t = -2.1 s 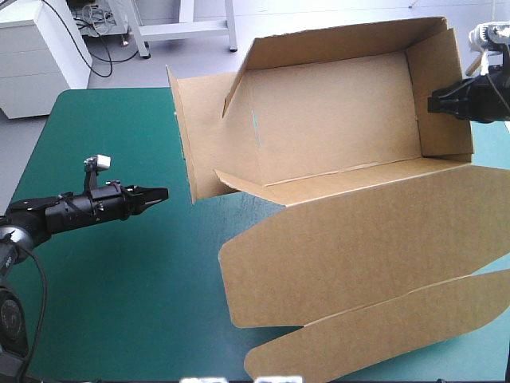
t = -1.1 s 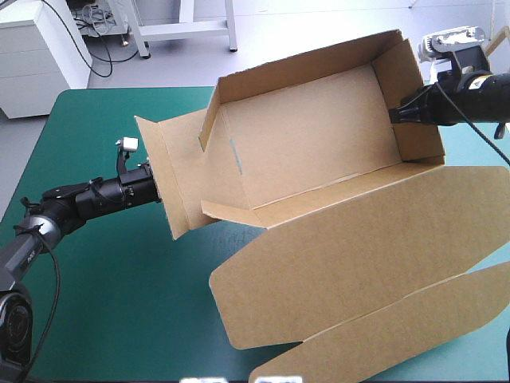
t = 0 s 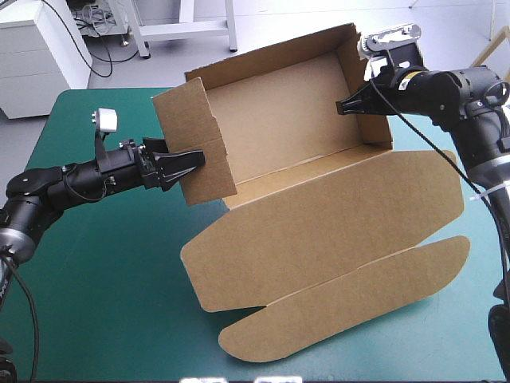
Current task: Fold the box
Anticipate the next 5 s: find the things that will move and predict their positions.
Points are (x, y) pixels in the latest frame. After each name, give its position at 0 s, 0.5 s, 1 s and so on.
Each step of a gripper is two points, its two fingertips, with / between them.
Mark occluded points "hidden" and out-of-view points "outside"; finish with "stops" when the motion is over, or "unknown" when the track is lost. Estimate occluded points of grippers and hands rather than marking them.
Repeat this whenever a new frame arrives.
brown cardboard box: (315, 195) (308, 173) (305, 155) (300, 163) (301, 174) (307, 232) (300, 244) (294, 255) (290, 261) (271, 262) (269, 262)
left gripper: (204, 158)/(189, 144) (226, 132)/(207, 122) (229, 103)/(223, 120) (217, 100)/(228, 117) (216, 109)/(227, 125) (225, 159)/(235, 163) (223, 168)/(233, 170) (220, 177)/(231, 177) (219, 182)/(231, 180) (216, 180)/(231, 173) (203, 152)/(220, 145)
right gripper: (337, 108)/(350, 108) (327, 98)/(341, 98) (329, 85)/(343, 86) (322, 90)/(336, 90) (316, 97)/(330, 98) (311, 130)/(325, 131) (306, 145)/(320, 146) (301, 160)/(314, 161) (300, 168)/(313, 169) (299, 168)/(320, 179) (314, 146)/(323, 160)

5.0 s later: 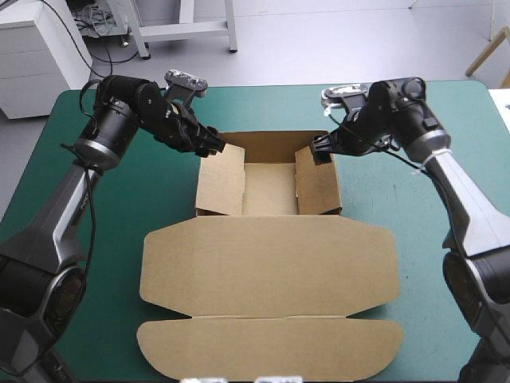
brown cardboard box: (269, 262) (269, 262) (269, 262) (274, 260) (301, 253) (327, 246) (357, 238) (400, 228) (437, 217) stops
left gripper: (206, 154)/(223, 147) (180, 136)/(189, 130) (147, 217)/(155, 209) (130, 303)/(138, 296) (129, 304)/(137, 296) (129, 304)/(136, 296) (128, 306)/(135, 297) (127, 309)/(134, 300) (126, 312)/(132, 303) (129, 312)/(135, 303) (131, 310)/(138, 301)
right gripper: (312, 148)/(320, 162) (334, 124)/(350, 138) (322, 135)/(334, 150) (309, 148)/(315, 165) (323, 144)/(331, 155) (337, 140)/(348, 146) (363, 136)/(376, 139) (432, 135)/(445, 141) (492, 132)/(504, 151) (500, 118)/(504, 136) (496, 99)/(505, 111)

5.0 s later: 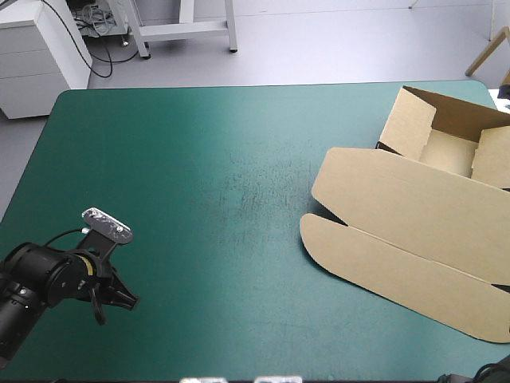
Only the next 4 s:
left gripper: (131, 309)/(139, 299) (124, 327)/(131, 316) (116, 345)/(124, 332) (109, 362)/(117, 348) (112, 366)/(120, 352) (114, 370)/(122, 356) stops
right gripper: (499, 93)/(508, 107) (462, 157)/(474, 156) (425, 220)/(440, 206) (390, 282)/(406, 254) (390, 297)/(407, 265) (390, 313)/(407, 276) (391, 319)/(408, 279) (392, 308)/(411, 266) (393, 302)/(413, 259)

